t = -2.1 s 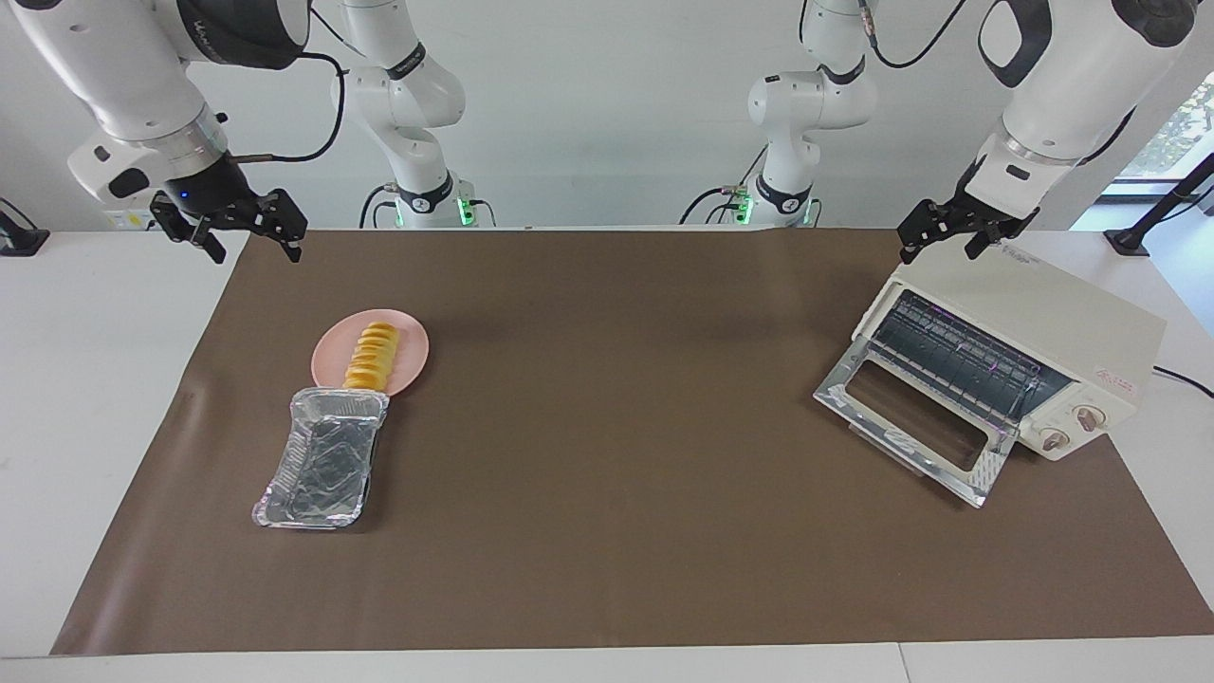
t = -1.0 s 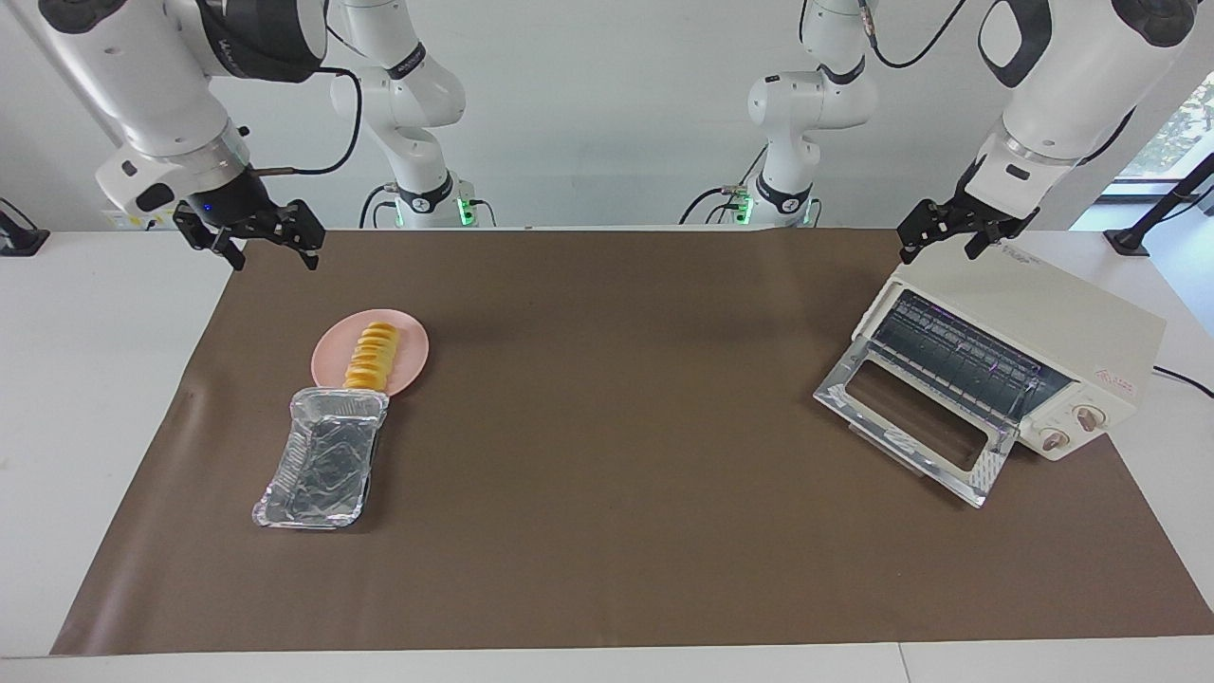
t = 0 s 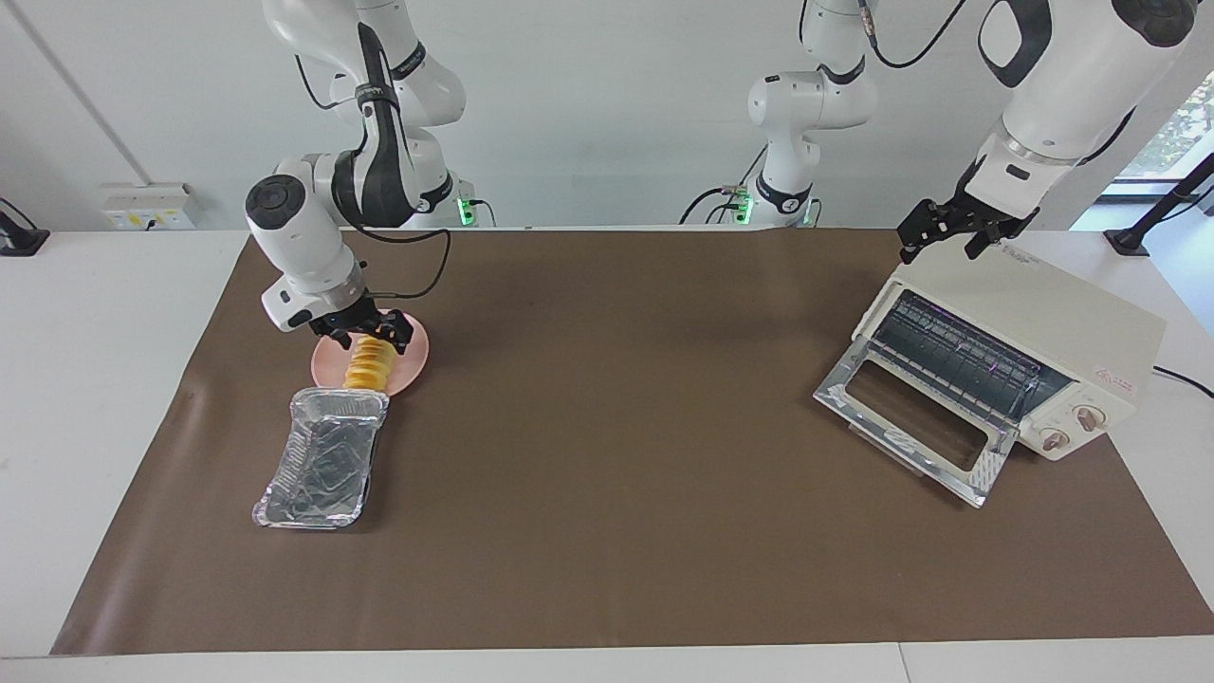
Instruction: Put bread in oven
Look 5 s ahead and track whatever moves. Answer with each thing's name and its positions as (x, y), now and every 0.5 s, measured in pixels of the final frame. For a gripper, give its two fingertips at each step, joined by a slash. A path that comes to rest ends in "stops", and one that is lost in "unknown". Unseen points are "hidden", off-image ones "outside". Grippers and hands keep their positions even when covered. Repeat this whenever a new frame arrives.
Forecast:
yellow ridged bread loaf: (372, 359) (372, 359) (370, 360) (365, 355) (351, 344) (302, 384) (292, 423) (304, 448) (319, 460) (329, 463) (331, 461)
robot's right gripper: (350, 346)/(400, 351) (343, 342)/(390, 350) (346, 350)/(391, 358) (363, 343)/(379, 346) (343, 330)/(351, 331) (295, 373)/(306, 374) (282, 419)/(298, 421) (302, 439)/(317, 440) (310, 445)/(331, 448) (296, 442)/(345, 448) (254, 439)/(311, 444)

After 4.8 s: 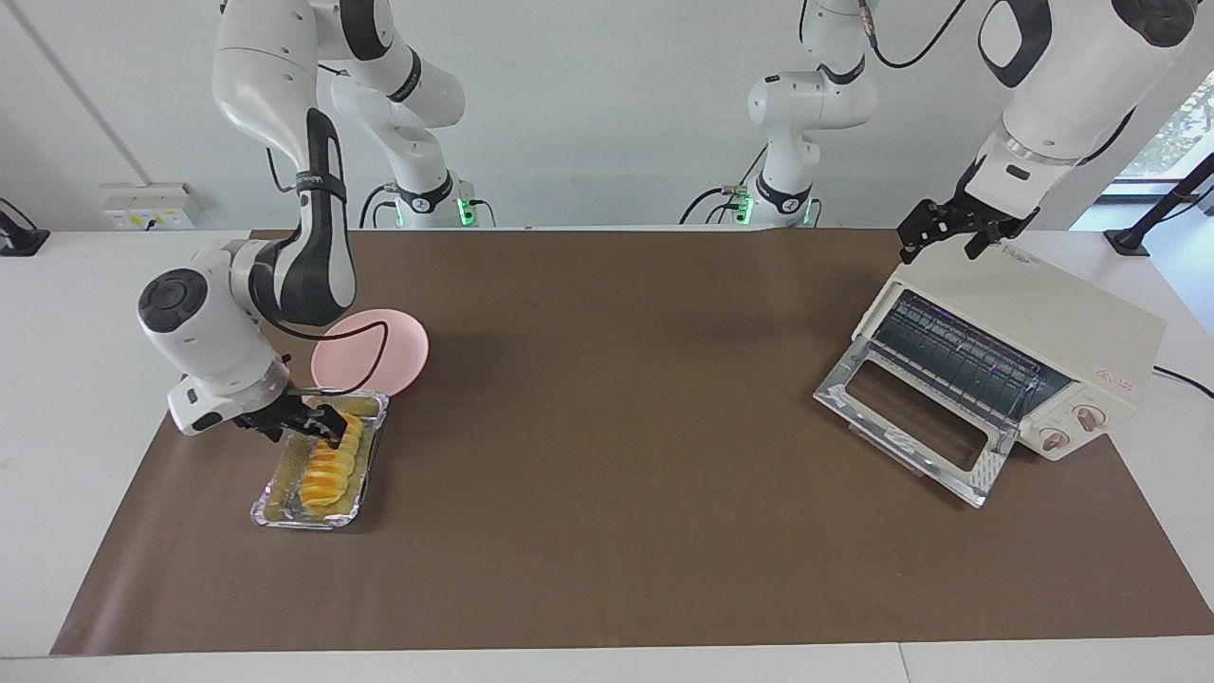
yellow ridged bread loaf: (330, 461) (332, 461) (332, 461) (326, 463) (398, 455) (523, 447) (614, 446) (641, 454) stops
aluminium foil tray: (322, 459) (322, 459) (322, 459) (316, 461) (390, 453) (520, 444) (614, 443) (642, 450) stops
robot's left gripper: (910, 259)/(971, 254) (910, 259)/(971, 254) (910, 259)/(971, 254) (910, 259)/(971, 254) (910, 259)/(971, 254) (910, 259)/(971, 254) (910, 259)/(971, 254) (910, 259)/(971, 254) (909, 259)/(970, 254) (894, 271)/(956, 268) (766, 376)/(825, 370)
robot's right gripper: (270, 438)/(326, 444) (247, 444)/(301, 449) (283, 449)/(303, 451) (293, 451)/(294, 451) (356, 449)/(357, 449) (510, 419)/(512, 419) (579, 441)/(580, 441) (608, 439)/(616, 439) (547, 429)/(598, 434) (382, 378)/(447, 380) (249, 277)/(317, 277)

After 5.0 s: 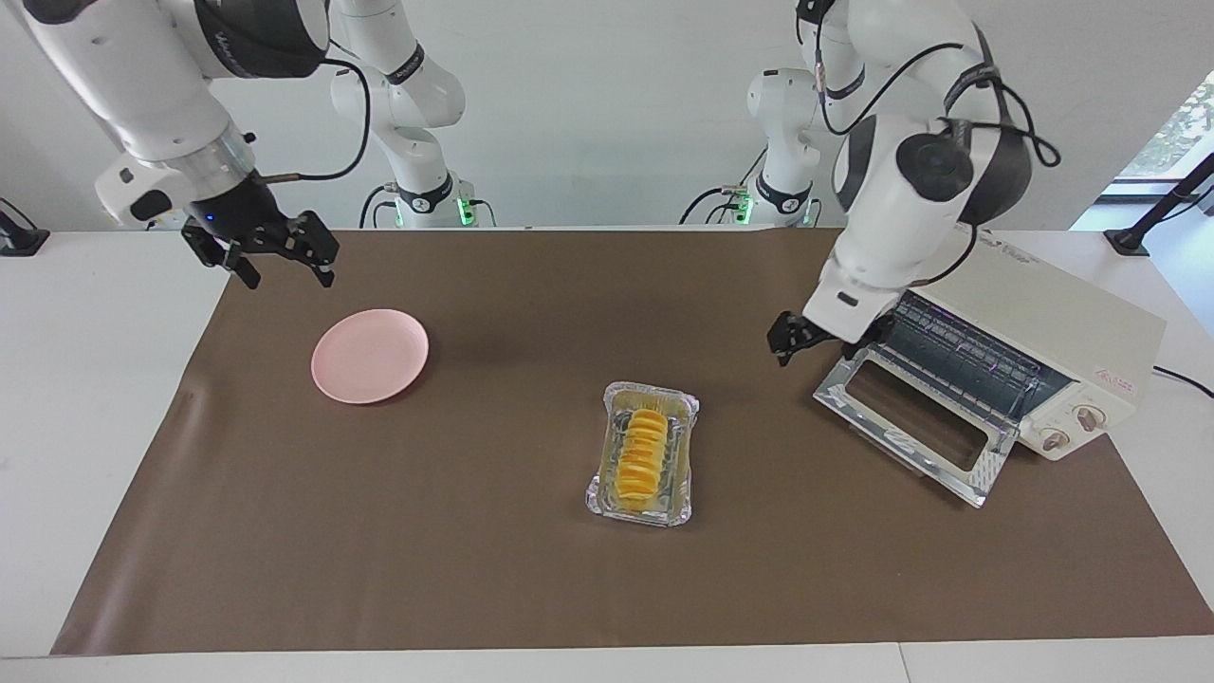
yellow ridged bread loaf: (641, 457) (641, 457) (641, 457) (641, 457) (641, 457) (644, 456) (669, 446) (738, 439) (820, 432) (880, 419) (918, 396)
aluminium foil tray: (643, 453) (643, 453) (643, 453) (643, 453) (643, 454) (647, 454) (676, 446) (743, 438) (827, 429) (889, 415) (926, 394)
robot's left gripper: (777, 368)/(836, 362) (666, 436)/(723, 428) (595, 472)/(649, 459) (578, 460)/(632, 448) (576, 455)/(628, 442) (581, 450)/(609, 442) (636, 450)/(637, 449) (729, 449)/(729, 448) (812, 456)/(812, 455) (857, 446)/(857, 445) (895, 416)/(895, 415)
robot's right gripper: (256, 283)/(325, 282) (232, 273)/(299, 276) (222, 284)/(291, 288) (241, 274)/(309, 276) (247, 272)/(315, 273) stops

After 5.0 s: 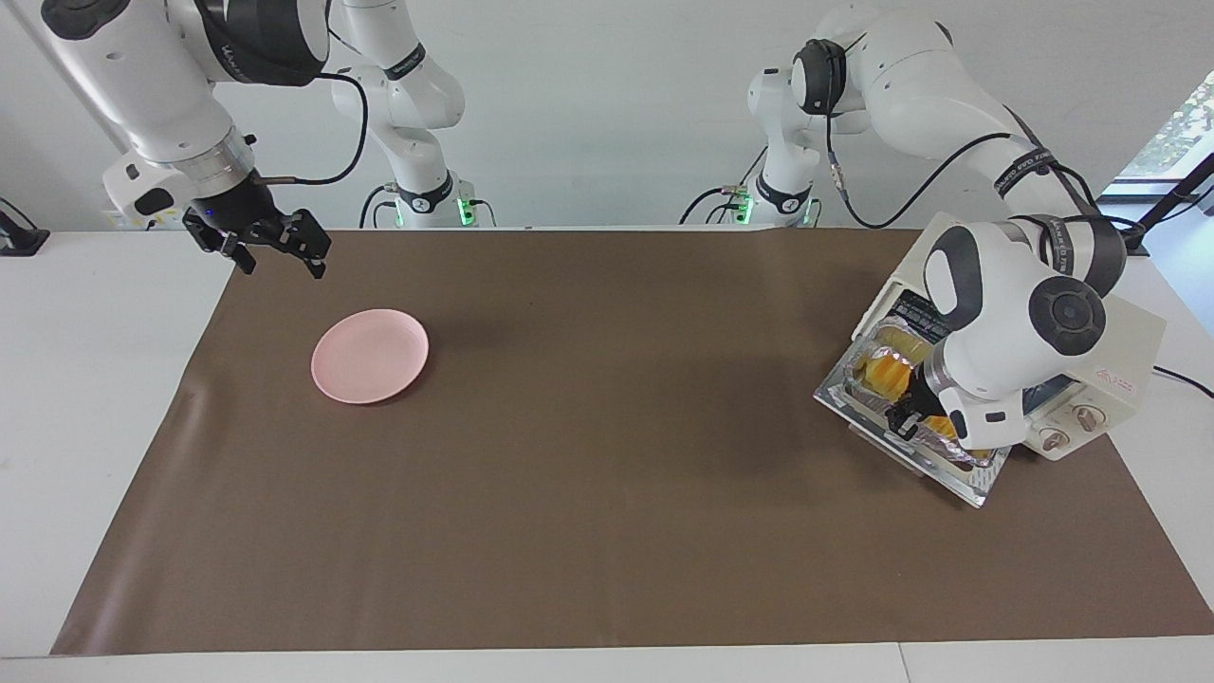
yellow ridged bread loaf: (918, 397) (922, 387) (932, 382) (945, 378) (950, 373) stops
aluminium foil tray: (926, 395) (929, 385) (940, 378) (951, 373) (954, 369) stops
robot's left gripper: (894, 417)/(894, 417) (896, 405)/(897, 404) (907, 400)/(907, 399) (924, 395)/(925, 395) (926, 389)/(926, 388) (926, 384)/(927, 384) (940, 385)/(941, 384) (938, 384)/(938, 383) (929, 396)/(950, 369) (928, 402)/(959, 363) (940, 397)/(971, 356)

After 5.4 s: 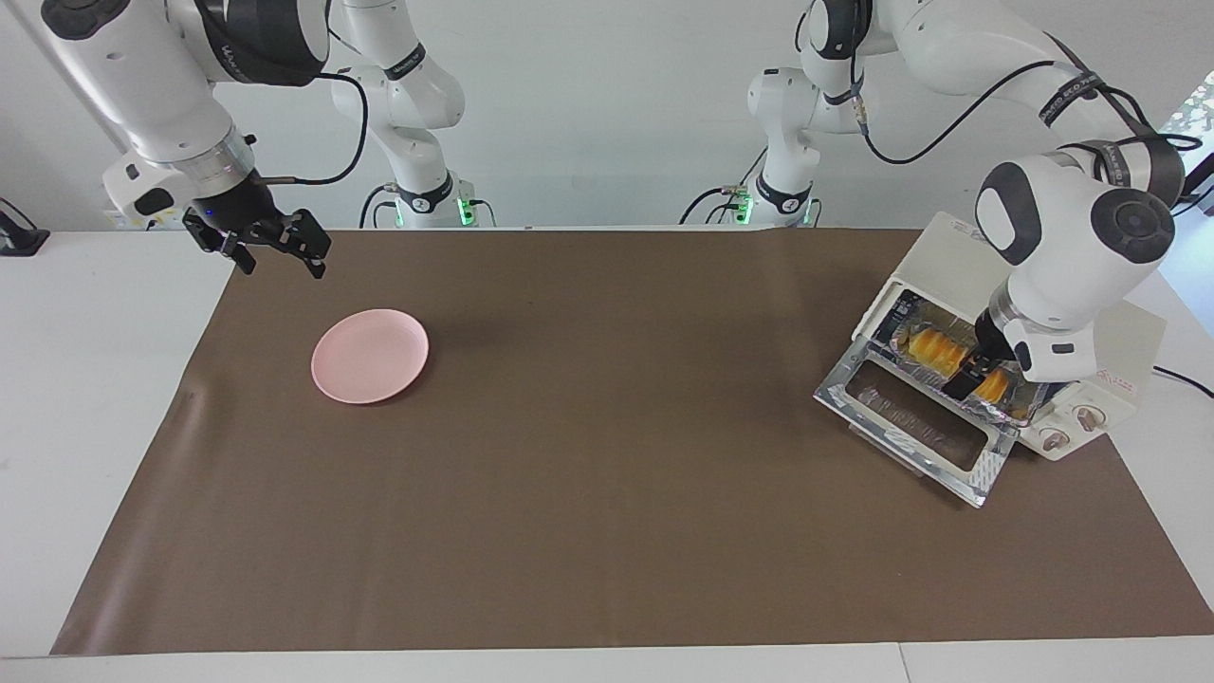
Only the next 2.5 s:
robot's left gripper: (960, 383)/(996, 344) (947, 298)/(1000, 275) (927, 265)/(986, 253) (922, 238)/(981, 231) (917, 247)/(977, 241) (911, 250)/(972, 246)

